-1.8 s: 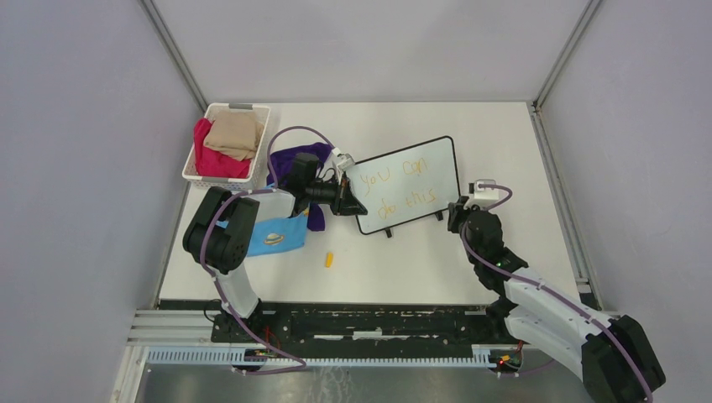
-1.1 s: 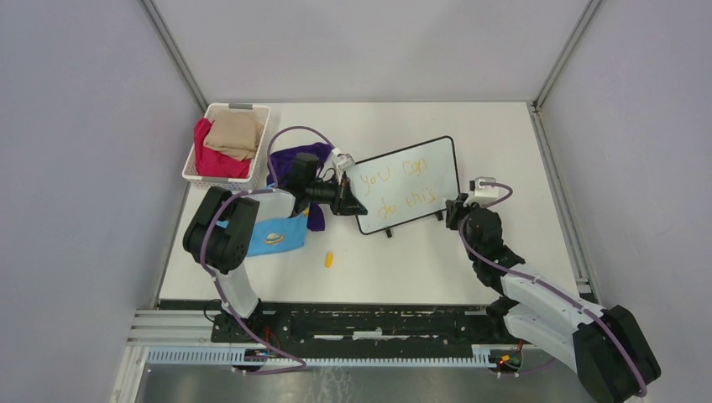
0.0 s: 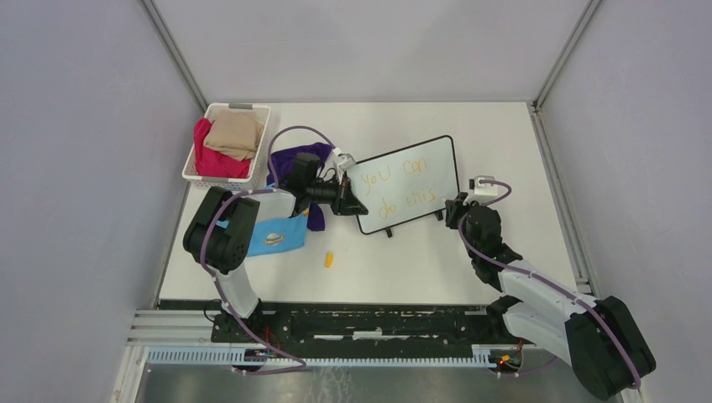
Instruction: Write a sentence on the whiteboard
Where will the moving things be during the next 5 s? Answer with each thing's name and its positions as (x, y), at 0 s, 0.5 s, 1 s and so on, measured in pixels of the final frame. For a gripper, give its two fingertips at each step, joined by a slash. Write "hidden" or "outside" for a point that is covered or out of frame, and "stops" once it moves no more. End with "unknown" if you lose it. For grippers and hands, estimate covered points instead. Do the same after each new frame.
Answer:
robot's left gripper: (367, 213)/(367, 213) (367, 213)/(367, 213) (367, 213)/(367, 213) (367, 213)/(367, 213) (367, 212)/(367, 213) (366, 212)/(367, 213) (360, 211)/(365, 215) (333, 198)/(354, 209) (289, 183)/(318, 181) (294, 233)/(324, 230) (313, 251)/(337, 254)
robot's right gripper: (449, 200)/(451, 200) (449, 200)/(451, 201) (449, 201)/(451, 201) (450, 202)/(452, 202) (450, 201)/(452, 201) (452, 202)/(454, 202) (455, 213)/(457, 213) (455, 217)/(457, 216) (441, 213)/(443, 212) (440, 212)/(442, 211) (447, 209)/(450, 208)

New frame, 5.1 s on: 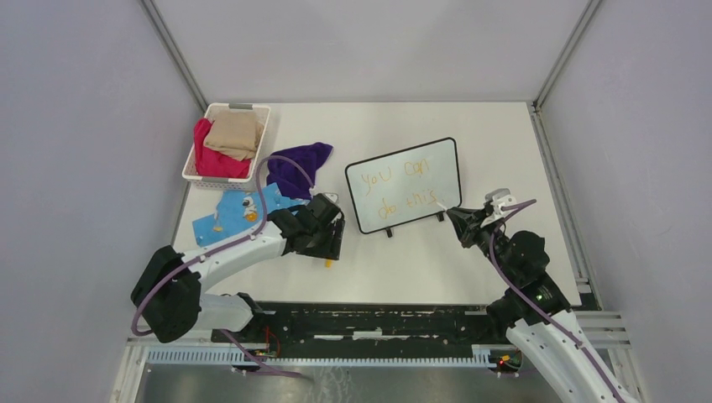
white marker pen: (452, 213) (452, 213) (452, 213) (451, 212) (450, 208) (428, 172) (399, 169) (406, 205) (411, 194) (397, 197) (397, 195)
orange marker cap: (329, 259) (329, 259) (329, 259) (329, 259) hidden (335, 146) (348, 122) (347, 106) (356, 121) (364, 133) (371, 142)
robot's left gripper: (315, 252)/(337, 255) (322, 257)/(335, 259) (325, 257)/(334, 258) (327, 258)/(332, 259) (325, 258)/(328, 258) (323, 182)/(326, 182) (347, 116)/(350, 116) (348, 102)/(348, 102) (355, 117)/(354, 116) (365, 129)/(364, 128) (372, 138)/(371, 137)
robot's right gripper: (448, 209)/(450, 208) (449, 210)/(451, 209) (449, 210)/(451, 209) (449, 210)/(451, 209) (448, 211)/(450, 210) (438, 163)/(440, 161) (395, 167)/(398, 165) (405, 204)/(408, 203) (409, 193)/(412, 191) (395, 196)/(398, 194) (394, 193)/(398, 191)

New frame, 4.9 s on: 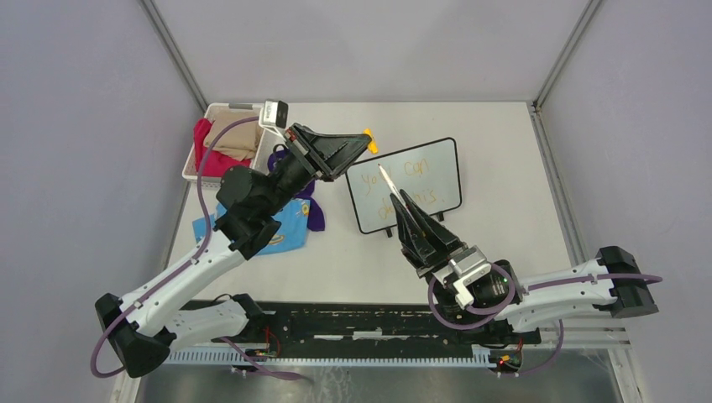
orange marker cap: (370, 141) (375, 147) (376, 149) (377, 150) (378, 151) (377, 152) (376, 153) (375, 155) (375, 159) stops
robot's left gripper: (371, 136)/(371, 136) (376, 142)/(375, 141) (377, 143)/(376, 142) (378, 146)/(378, 145) (379, 147)/(379, 146) (379, 148)/(378, 147) (377, 149)/(376, 149) (375, 151)/(375, 150) (376, 155)/(376, 154) (375, 155)/(374, 155) (379, 160)/(379, 159)

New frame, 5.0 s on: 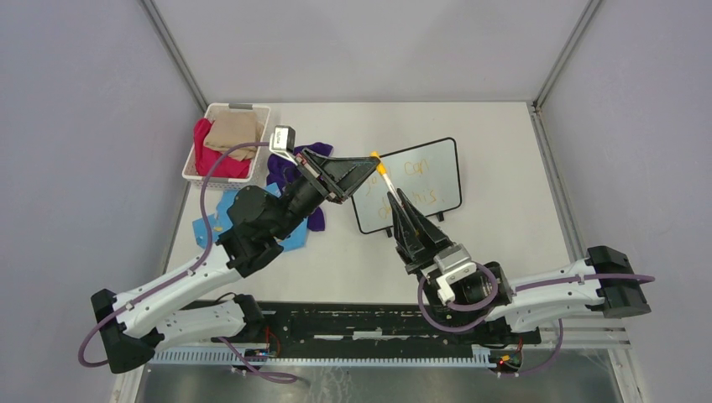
white marker pen: (395, 195) (396, 195) (399, 194) (403, 193) (405, 192) (407, 188) (411, 184) (418, 186) (416, 191) stops
orange marker cap: (378, 163) (379, 164) (383, 164) (387, 164) (388, 162) (391, 159) (396, 154) (401, 157) (399, 163) stops
robot's left gripper: (379, 160)/(379, 159) (380, 160)/(379, 160) (384, 161)/(383, 160) (389, 162)/(388, 161) (390, 160)/(390, 160) (394, 159)/(393, 158) (404, 182)/(404, 181) (389, 168)/(392, 166) (395, 158)/(400, 156) (402, 160)/(404, 160) (404, 161)/(405, 161)
robot's right gripper: (392, 191)/(396, 189) (394, 189)/(398, 188) (397, 188)/(400, 186) (400, 185)/(404, 183) (402, 182)/(405, 180) (405, 179)/(409, 178) (408, 175)/(412, 174) (415, 178)/(418, 177) (414, 186)/(417, 184) stops

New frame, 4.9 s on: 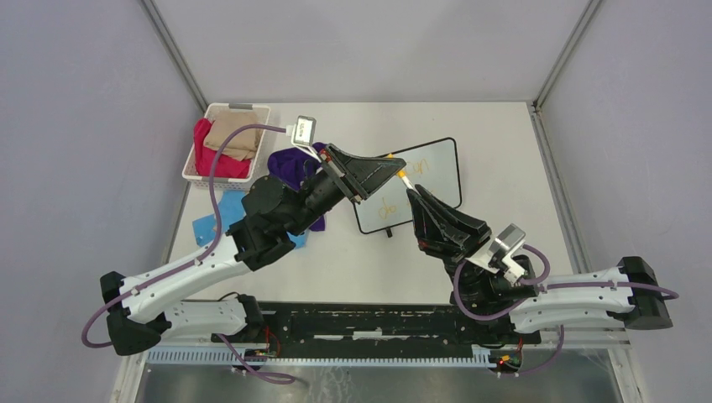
robot's left gripper: (404, 161)/(405, 161) (407, 160)/(408, 160) (407, 160)/(408, 160) (407, 161)/(408, 161) (407, 162)/(408, 162) (409, 164)/(410, 164) (414, 183)/(418, 184) (395, 185)/(408, 190) (391, 158)/(401, 162) (401, 159)/(406, 161) (401, 157)/(403, 157)

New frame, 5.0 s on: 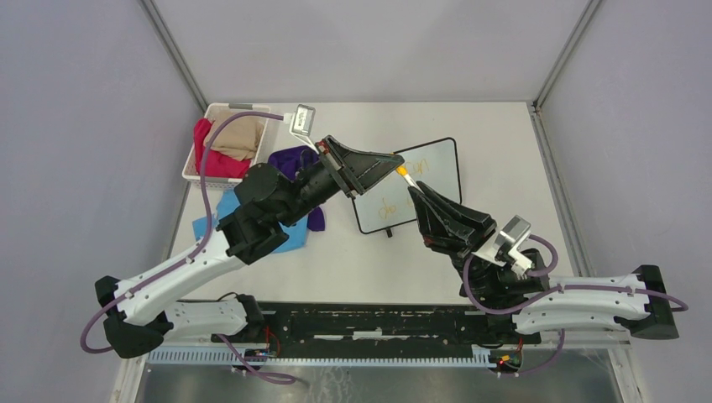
white marker pen: (417, 190) (419, 187) (420, 184) (418, 181) (417, 184) (416, 187) (416, 186) (400, 195) (384, 208) (374, 227) (372, 233)
orange marker cap: (396, 164) (400, 161) (404, 156) (399, 154) (398, 157) (398, 160) (397, 159) (382, 165) (370, 178) (366, 196) (366, 205)
robot's left gripper: (401, 157)/(403, 157) (407, 156)/(407, 156) (416, 163)/(417, 163) (422, 178)/(426, 180) (395, 169)/(406, 171) (401, 159)/(406, 159) (407, 161)/(408, 161) (400, 162)/(401, 162) (380, 185)/(382, 187) (375, 204)/(376, 207) (375, 211)/(376, 215)
robot's right gripper: (413, 185)/(415, 183) (413, 181)/(415, 179) (414, 176)/(417, 175) (416, 173)/(419, 171) (411, 177)/(413, 175) (411, 180)/(414, 178) (411, 180)/(414, 178) (388, 198)/(409, 180) (389, 227)/(403, 201) (368, 246)/(375, 228) (364, 243)/(366, 237)

